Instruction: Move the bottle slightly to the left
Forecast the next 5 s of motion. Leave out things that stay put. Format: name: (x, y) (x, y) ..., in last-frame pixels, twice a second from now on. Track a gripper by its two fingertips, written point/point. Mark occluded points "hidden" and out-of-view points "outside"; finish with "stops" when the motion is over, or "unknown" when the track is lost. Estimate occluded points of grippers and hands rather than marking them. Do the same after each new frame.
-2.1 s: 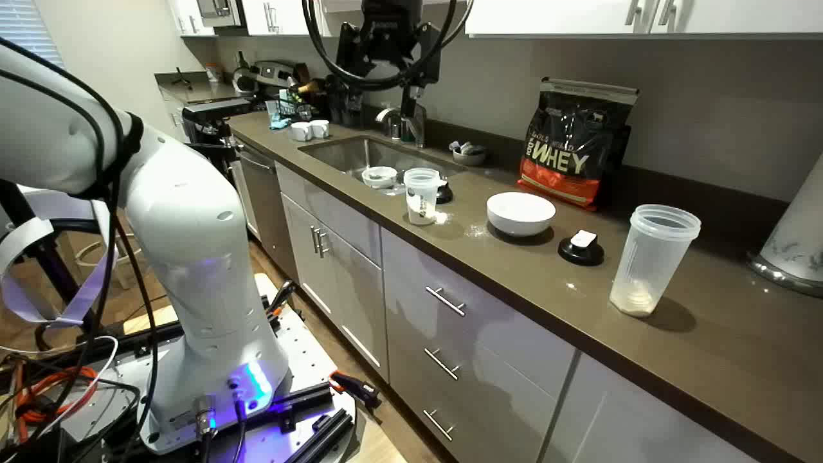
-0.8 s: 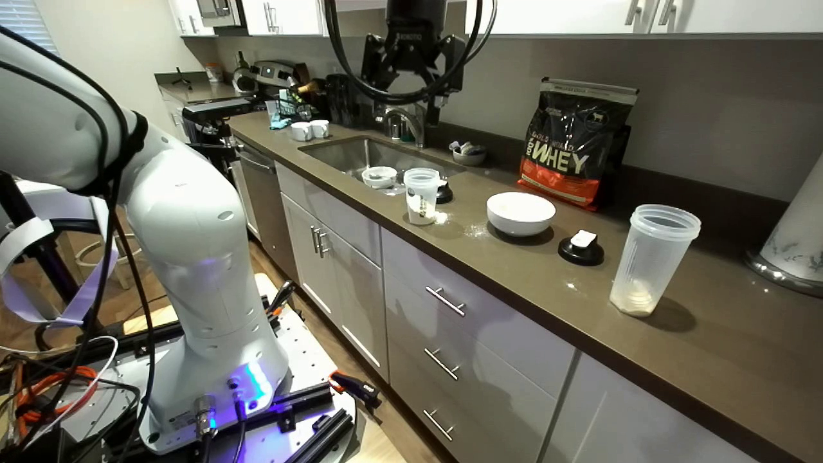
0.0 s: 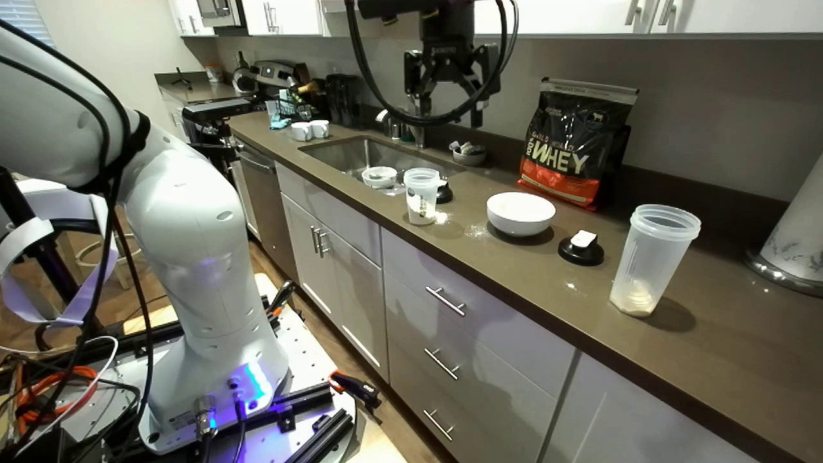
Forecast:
gripper: (477, 128)/(431, 125) (531, 154)/(485, 149) (577, 169)/(530, 160) (607, 165)/(560, 153) (621, 177)/(574, 164) (624, 199)/(577, 184) (621, 202)/(573, 191) (646, 191)/(594, 186) (658, 207)/(605, 199) (655, 219)/(606, 207) (642, 218)/(613, 209)

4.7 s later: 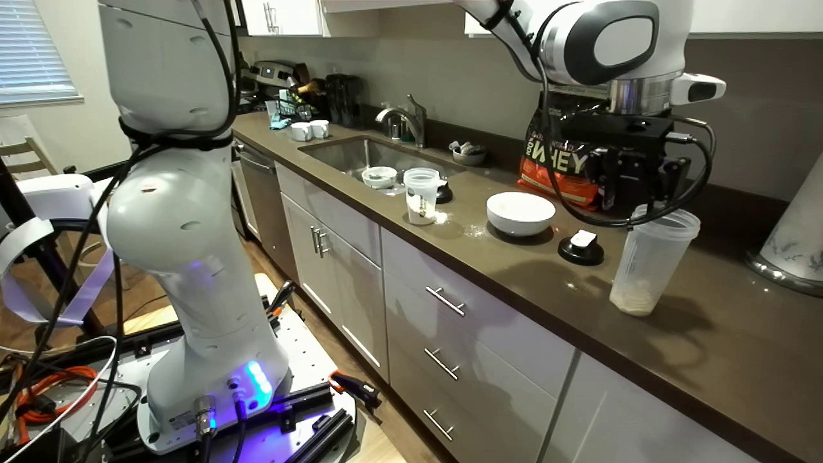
translucent plastic shaker bottle: (652, 260) (651, 259) (649, 258) (644, 261) (638, 255) (609, 235) (580, 216) (551, 198) (527, 196) (510, 210) (503, 220)
gripper: (650, 219)/(610, 208) (641, 218)/(613, 210) (640, 223)/(611, 214) (627, 224)/(617, 221) (621, 216)/(617, 215) (607, 191)/(603, 189) (568, 172)/(564, 171) (539, 163)/(535, 162) (512, 163)/(508, 162) (497, 177)/(494, 176) (490, 188)/(487, 187)

